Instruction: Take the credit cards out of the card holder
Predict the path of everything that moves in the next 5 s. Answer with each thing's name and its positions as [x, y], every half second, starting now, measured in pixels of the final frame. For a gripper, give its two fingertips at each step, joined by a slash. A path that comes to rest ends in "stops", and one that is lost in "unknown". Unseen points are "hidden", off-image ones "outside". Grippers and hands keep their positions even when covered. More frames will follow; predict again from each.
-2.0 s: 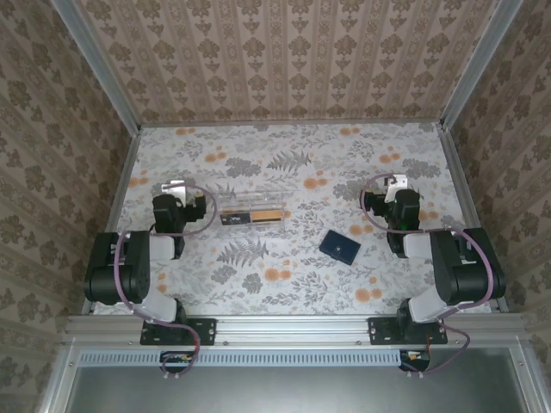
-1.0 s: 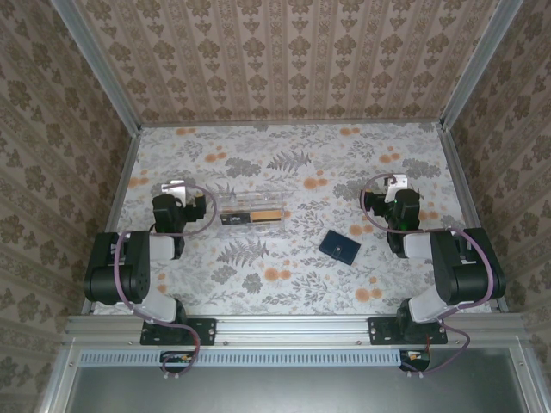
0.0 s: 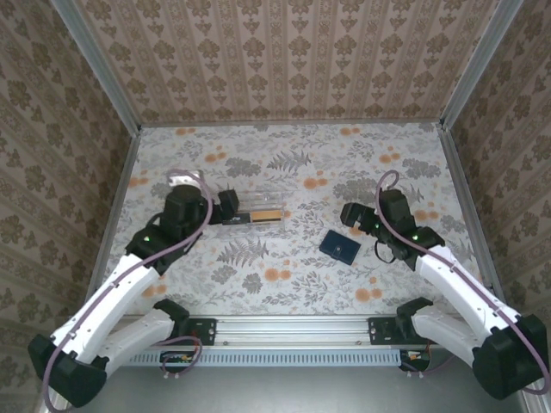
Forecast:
navy blue card holder: [340, 247] [340, 247] [338, 247] [324, 249] [325, 253] [325, 254] [323, 251] [324, 251] [331, 257] [331, 256] [325, 250]
robot's left gripper: [198, 200]/[229, 194] [237, 245]/[269, 247] [240, 250]/[271, 251] [233, 252]/[264, 252] [235, 254]/[266, 254] [240, 258]/[270, 259] [241, 258]/[271, 259] [240, 256]/[270, 256] [240, 256]/[270, 256] [241, 256]/[271, 256] [236, 256]/[266, 255]
robot's right gripper: [348, 211]/[376, 220] [338, 242]/[366, 248] [329, 242]/[357, 245] [309, 264]/[338, 262] [311, 248]/[341, 243] [301, 266]/[330, 261] [314, 250]/[345, 246] [306, 229]/[335, 224] [334, 243]/[362, 242] [327, 272]/[357, 273] [307, 277]/[337, 273]

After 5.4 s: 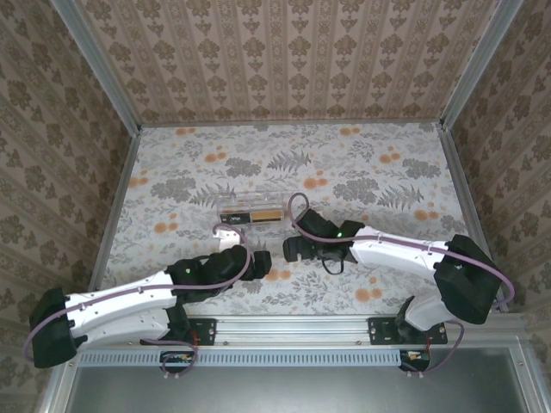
navy blue card holder: [320, 245] [319, 247] [314, 253] [314, 254] [315, 254] [312, 254] [305, 260] stops
robot's left gripper: [234, 256]/[264, 255] [237, 258]/[267, 257] [248, 258]/[278, 258] [244, 257]/[274, 254] [244, 257]/[274, 254] [245, 258]/[275, 255] [272, 253]/[279, 252] [293, 260]/[293, 260] [292, 261]/[293, 261] [292, 261]/[293, 261] [276, 256]/[291, 252]
robot's right gripper: [291, 250]/[321, 246] [302, 237]/[330, 235] [306, 259]/[334, 253] [310, 255]/[325, 249] [311, 255]/[322, 249] [317, 249]/[317, 249] [307, 259]/[308, 258] [307, 263]/[307, 263] [308, 262]/[308, 262] [325, 254]/[326, 254] [321, 258]/[322, 258]

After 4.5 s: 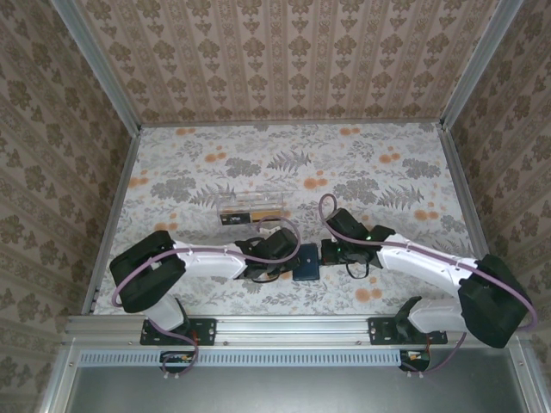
navy blue card holder: [306, 262] [306, 262] [298, 260] [287, 259] [293, 259] [302, 259] [298, 259] [294, 259] [291, 260] stops
robot's left gripper: [292, 261]/[293, 261] [275, 256]/[291, 251] [254, 257]/[268, 253] [254, 258]/[269, 254] [262, 258]/[275, 256] [276, 256]/[286, 255] [276, 256]/[287, 255] [282, 256]/[290, 256] [294, 257]/[302, 257] [263, 255]/[274, 254] [268, 261]/[280, 260]
robot's right gripper: [325, 254]/[326, 254] [321, 258]/[321, 258] [302, 248]/[302, 248] [293, 242]/[293, 242] [318, 247]/[319, 247] [327, 252]/[327, 252] [323, 252]/[337, 251] [314, 249]/[331, 248] [311, 249]/[328, 247] [317, 254]/[322, 254] [317, 256]/[321, 255]

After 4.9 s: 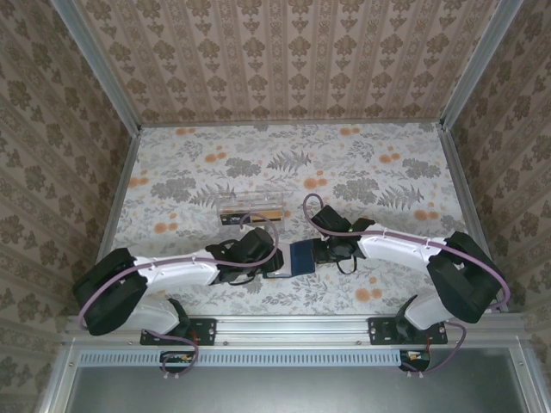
navy blue card holder: [289, 259] [289, 259] [289, 260] [294, 260] [295, 260] [294, 261] [294, 261] [294, 261] [294, 261] [294, 261] [303, 261]
robot's left gripper: [267, 260]/[278, 258] [274, 261]/[289, 260] [274, 259]/[297, 258] [278, 261]/[301, 260] [281, 260]/[304, 259] [279, 252]/[303, 253] [279, 255]/[303, 256] [282, 255]/[306, 257] [277, 257]/[302, 258] [285, 258]/[308, 260] [292, 257]/[316, 260]
robot's right gripper: [317, 256]/[321, 255] [317, 257]/[322, 257] [317, 258]/[324, 258] [315, 250]/[331, 248] [315, 252]/[322, 252] [317, 254]/[321, 253] [317, 254]/[321, 254] [317, 254]/[321, 254] [316, 254]/[321, 254] [316, 254]/[321, 254] [319, 253]/[332, 253]

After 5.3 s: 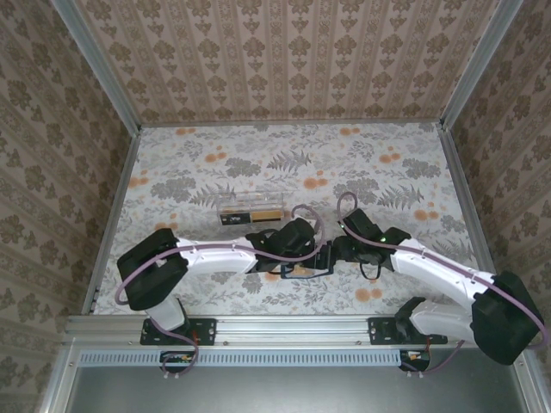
robot's left gripper: [310, 254]/[332, 257] [311, 256]/[332, 260] [283, 248]/[300, 248] [281, 256]/[281, 256] [289, 260]/[289, 260] [285, 263]/[285, 263] [283, 263]/[283, 263] [292, 254]/[292, 254] [300, 259]/[300, 259] stops
robot's right gripper: [337, 250]/[351, 250] [338, 250]/[354, 252] [331, 242]/[349, 244] [306, 243]/[331, 241] [300, 253]/[327, 246] [300, 259]/[329, 251] [311, 258]/[329, 253] [315, 258]/[331, 254] [322, 258]/[332, 256] [327, 257]/[342, 255] [311, 240]/[335, 239]

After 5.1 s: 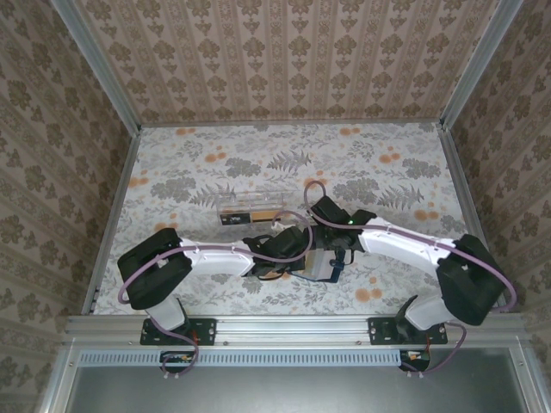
robot's left gripper: [299, 259]/[299, 259] [299, 259]/[299, 259] [297, 258]/[298, 258] [297, 258]/[297, 258] [294, 260]/[294, 260] [285, 259]/[286, 259] [291, 261]/[291, 261] [302, 264]/[306, 264] [313, 267]/[317, 268] [316, 269]/[318, 269] [321, 259]/[324, 260]
robot's right gripper: [310, 240]/[334, 239] [317, 252]/[340, 251] [333, 261]/[356, 261] [340, 270]/[363, 271] [341, 263]/[360, 265] [332, 268]/[340, 270] [329, 268]/[332, 268] [328, 267]/[334, 268] [335, 254]/[341, 255] [326, 252]/[327, 252] [333, 247]/[335, 247]

